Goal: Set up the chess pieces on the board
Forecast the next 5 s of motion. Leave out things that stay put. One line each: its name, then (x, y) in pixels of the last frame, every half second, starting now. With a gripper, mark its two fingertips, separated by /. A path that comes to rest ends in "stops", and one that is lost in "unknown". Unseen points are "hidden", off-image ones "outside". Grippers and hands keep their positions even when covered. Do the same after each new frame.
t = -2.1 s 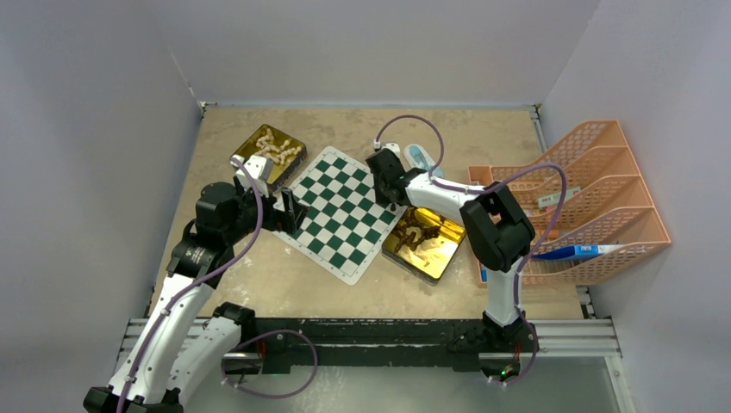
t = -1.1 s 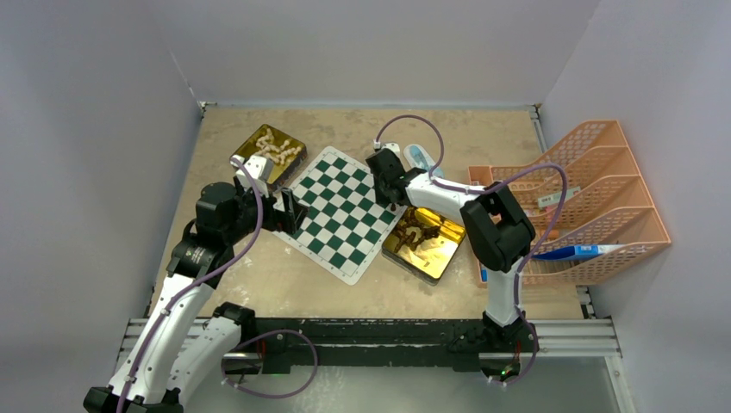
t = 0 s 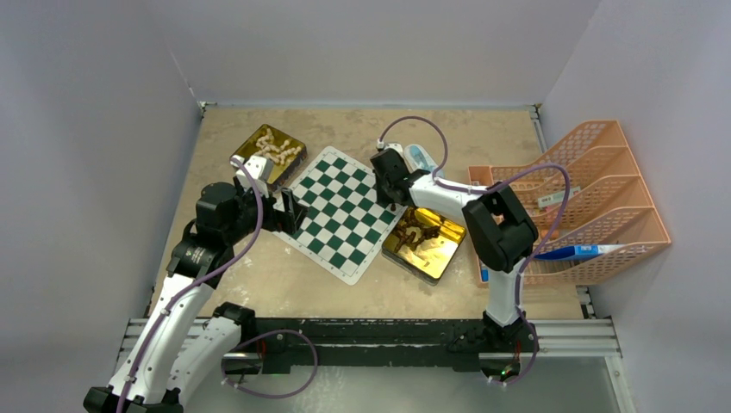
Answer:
robot's right gripper: (382, 196)/(386, 196) (381, 198)/(387, 198) (381, 195)/(390, 194) (383, 183)/(392, 183) (400, 200)/(408, 202) (414, 205)/(422, 208) (420, 223)/(429, 226) (420, 230)/(430, 233) stops

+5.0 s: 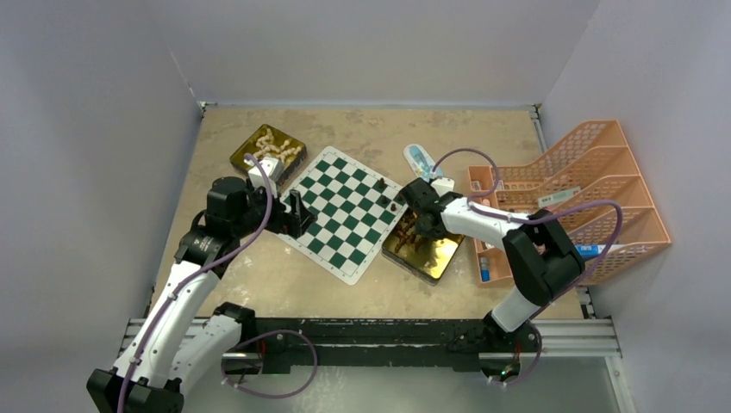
robot's right gripper: (425, 231)/(435, 233) (425, 231)/(434, 232) (427, 232)/(432, 233) (431, 230)/(438, 232) (436, 224)/(444, 227) (438, 230)/(444, 232) (439, 231)/(444, 233) (440, 232)/(442, 233) (442, 223)/(444, 223) (428, 204)/(430, 204) (385, 181)/(387, 181)

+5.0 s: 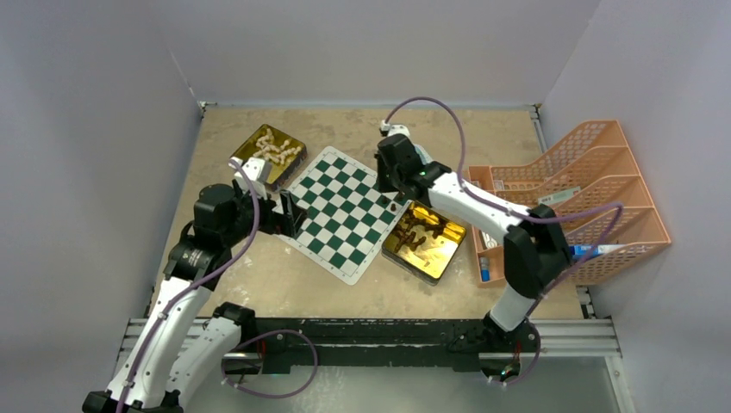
robot's right gripper: (380, 181)/(382, 181) (370, 183)/(372, 182) (373, 190)/(375, 189) (372, 194)/(376, 193) (368, 192)/(377, 191) (371, 175)/(380, 174) (400, 210)/(409, 212) (410, 225)/(417, 230) (417, 237)/(422, 242) (420, 240)/(423, 242) (424, 223)/(426, 225)

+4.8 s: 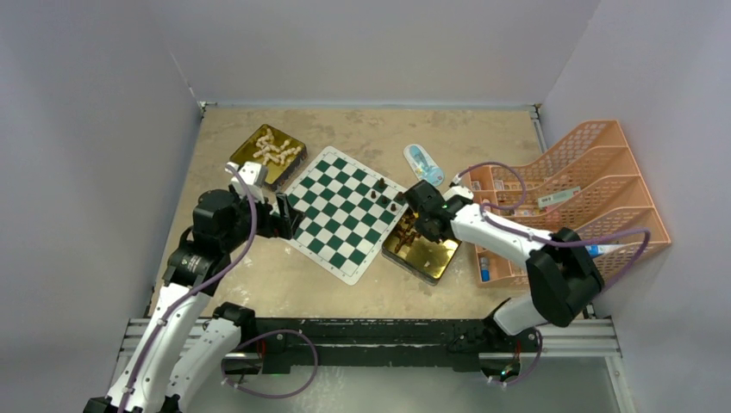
dark chess piece: hidden (384, 181) (374, 184) (359, 189) (343, 194) (334, 202) (328, 210) (323, 213) (326, 212) (336, 196) (348, 172)
robot's left gripper: (274, 206)/(304, 213) (310, 217)/(328, 222) (336, 201)/(342, 206) (343, 202)/(345, 203) (344, 203)/(345, 204) (333, 211)/(335, 215) (331, 216)/(332, 221) (330, 219)/(331, 224) (329, 219)/(331, 224) (316, 207)/(331, 234) (291, 203)/(319, 219)
robot's right gripper: (424, 229)/(427, 230) (404, 194)/(407, 195) (360, 185)/(361, 184) (339, 190)/(341, 190) (337, 193)/(338, 193) (331, 199)/(338, 191) (330, 211)/(337, 203) (325, 207)/(327, 204) (327, 210)/(328, 209) (341, 187)/(342, 186) (353, 162)/(355, 162)

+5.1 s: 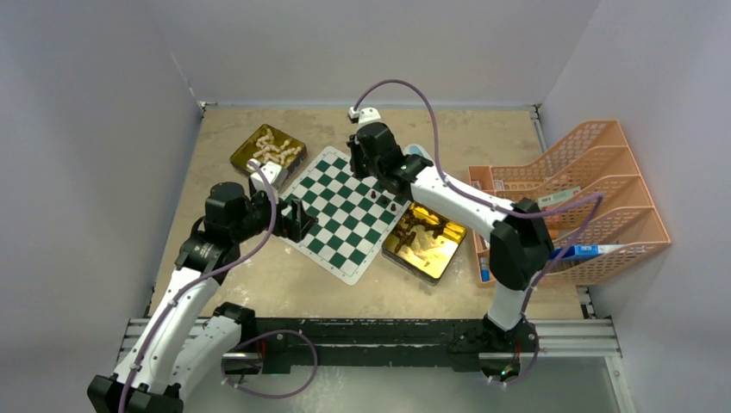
robot's right gripper: (355, 161)/(356, 161) (361, 162)/(362, 162) (361, 167)/(363, 167) (357, 160)/(359, 160) (357, 166)/(360, 165) (358, 168)/(361, 167) (353, 171)/(364, 168) (357, 157)/(367, 155) (392, 187)/(399, 188) (414, 213)/(422, 215) (413, 229)/(420, 233)

